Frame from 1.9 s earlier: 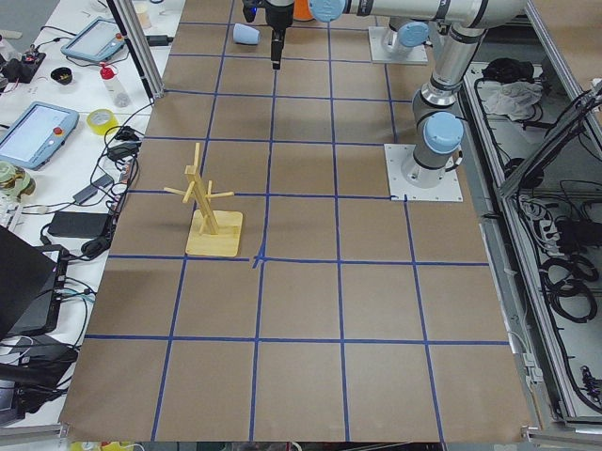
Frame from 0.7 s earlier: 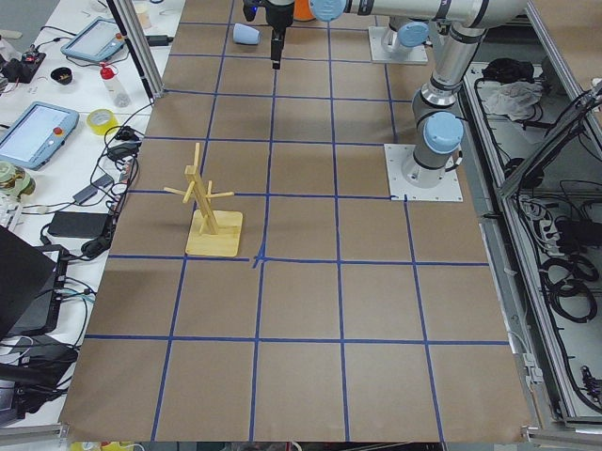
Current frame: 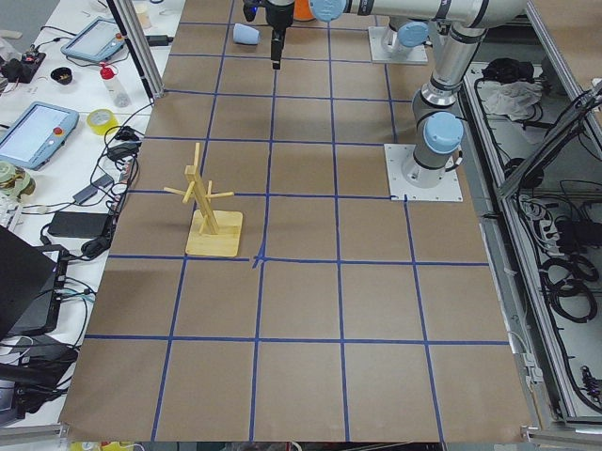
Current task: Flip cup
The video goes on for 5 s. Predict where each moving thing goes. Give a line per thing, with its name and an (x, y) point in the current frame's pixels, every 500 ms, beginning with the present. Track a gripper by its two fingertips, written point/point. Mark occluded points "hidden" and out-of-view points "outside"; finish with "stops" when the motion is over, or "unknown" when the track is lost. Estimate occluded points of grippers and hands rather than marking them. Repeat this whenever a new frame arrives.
light blue cup: (246, 35) (246, 35) (246, 35) (246, 35) (246, 35) (246, 35) (246, 35) (246, 34) (244, 31) (240, 35) (237, 47)
robot's right gripper: outside outside outside (260, 17)/(263, 5) (259, 30)/(263, 19) (255, 37)/(259, 25) (251, 41)/(256, 29) (250, 42)/(254, 31) (249, 41)/(252, 33) (247, 36)/(244, 27) (249, 51)/(240, 42)

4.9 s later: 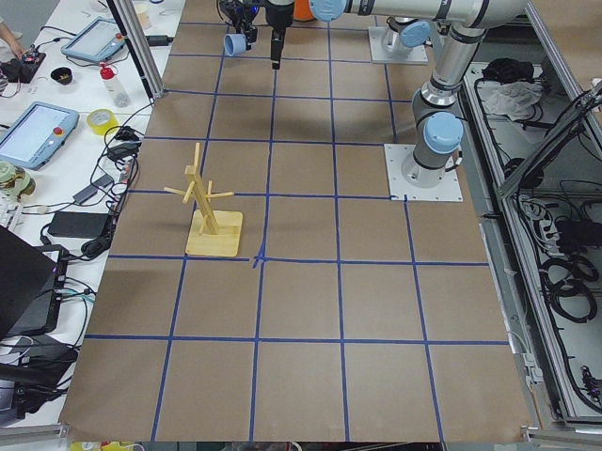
light blue cup: (236, 44) (245, 63) (253, 81) (257, 90) (260, 96) (262, 101) (263, 105) stops
robot's left gripper: (276, 69)/(279, 51) (276, 69)/(279, 51) (276, 70)/(279, 51) (276, 69)/(279, 51) (276, 69)/(279, 51) (276, 69)/(279, 51) (276, 69)/(279, 51) (276, 69)/(279, 51) (276, 70)/(279, 51) (275, 73)/(278, 54) (263, 93)/(267, 70)
robot's right gripper: (248, 48)/(240, 39) (256, 68)/(244, 61) (266, 84)/(251, 77) (271, 90)/(254, 85) (272, 98)/(256, 93) (274, 103)/(257, 99) (276, 105)/(257, 102) (277, 105)/(256, 100) (278, 93)/(257, 86) (275, 68)/(257, 57) (278, 34)/(272, 19)

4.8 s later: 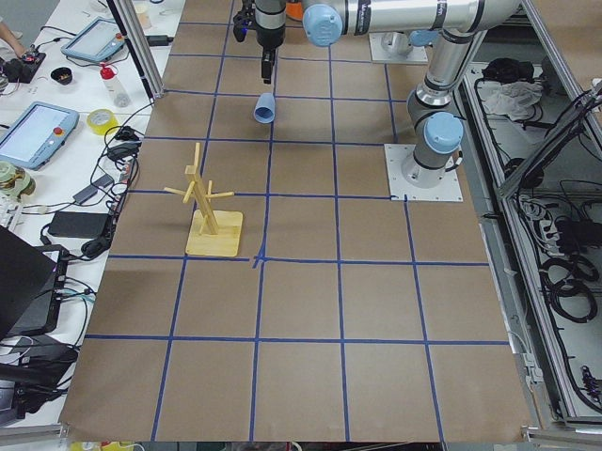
light blue cup: (264, 108) (264, 108) (264, 108) (264, 108) (264, 108) (264, 108) (264, 107) (262, 103) (259, 101) (250, 104) (240, 118)
robot's left gripper: (268, 83)/(272, 61) (260, 104)/(264, 80) (260, 108)/(261, 84) (258, 109)/(258, 85) (261, 112)/(260, 89) (266, 114)/(264, 91) (265, 111)/(261, 90) (261, 101)/(259, 94) (258, 91)/(258, 90) (249, 89)/(248, 88) (239, 112)/(239, 111)
robot's right gripper: (276, 47)/(264, 33) (282, 21)/(282, 6) (293, 3)/outside outside outside outside outside outside outside outside (290, 0)/outside

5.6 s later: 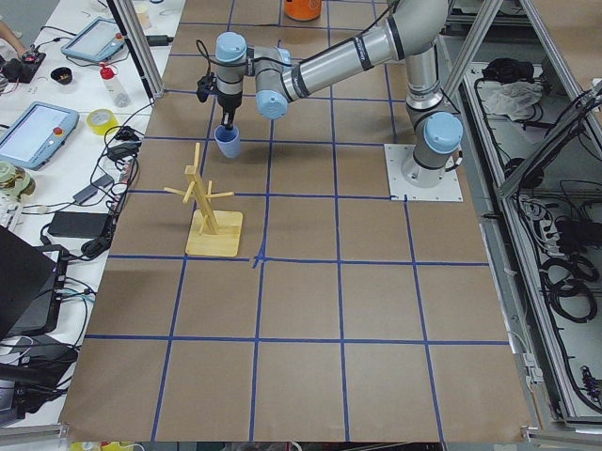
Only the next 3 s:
robot's left gripper: (228, 131)/(228, 130) (228, 136)/(228, 135) (229, 139)/(230, 136) (232, 129)/(236, 117) (254, 89)/(260, 76) (272, 67)/(278, 52) (273, 68)/(277, 50)

